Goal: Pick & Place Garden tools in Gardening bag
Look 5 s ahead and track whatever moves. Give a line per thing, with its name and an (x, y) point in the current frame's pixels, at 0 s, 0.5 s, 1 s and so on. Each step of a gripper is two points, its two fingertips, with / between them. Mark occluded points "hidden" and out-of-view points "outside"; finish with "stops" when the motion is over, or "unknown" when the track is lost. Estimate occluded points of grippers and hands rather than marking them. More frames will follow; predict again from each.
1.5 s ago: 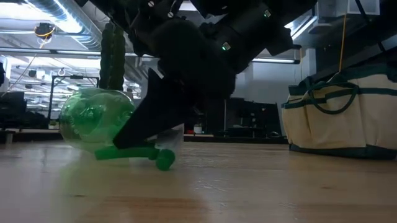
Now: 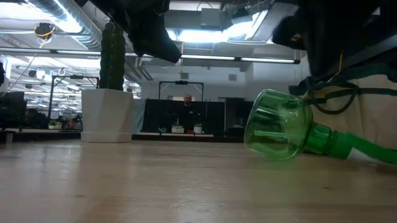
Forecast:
green spray bottle: (311, 130) (311, 130) (311, 130) (311, 130) (311, 130) (311, 130) (309, 129) (299, 131) (279, 131) (275, 51) (277, 13)
robot's right gripper: (314, 68)/(311, 69) (368, 72)/(365, 73) outside (346, 49)/(345, 50) (347, 109)/(343, 110) (316, 141)/(313, 132) (304, 145)/(301, 140) (287, 142)/(290, 141) (275, 142)/(280, 144) (263, 73)/(267, 81) outside/(270, 10)

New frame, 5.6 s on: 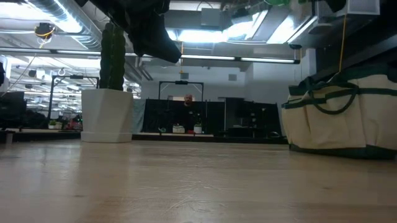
green spray bottle: (287, 1) (299, 21) (306, 42) (308, 59) (307, 69) (303, 74) (299, 75) (304, 77) (313, 72) (322, 67) (325, 64)
robot's right gripper: outside (301, 27)/(308, 33) (307, 47)/(314, 51) (313, 70)/(320, 73) (313, 79)/(319, 80) (313, 87)/(318, 87) (310, 87)/(316, 90) (313, 87)/(318, 88) (333, 67)/(335, 71) (349, 70)/(346, 74) (360, 42)/(359, 54)

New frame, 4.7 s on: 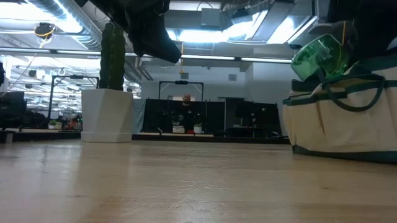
green spray bottle: (325, 64) (325, 64) (344, 60) (368, 55) hidden hidden hidden hidden hidden hidden hidden
beige gardening bag with green trim: (349, 112) (349, 112) (357, 113) (367, 114) (380, 114) (390, 115) (391, 115) (389, 113) stops
robot's right gripper: (349, 72)/(347, 76) (327, 11)/(329, 25) (328, 50)/(329, 52) (356, 36)/(356, 39) outside outside outside outside outside (294, 13)/(293, 13) (279, 31)/(279, 31)

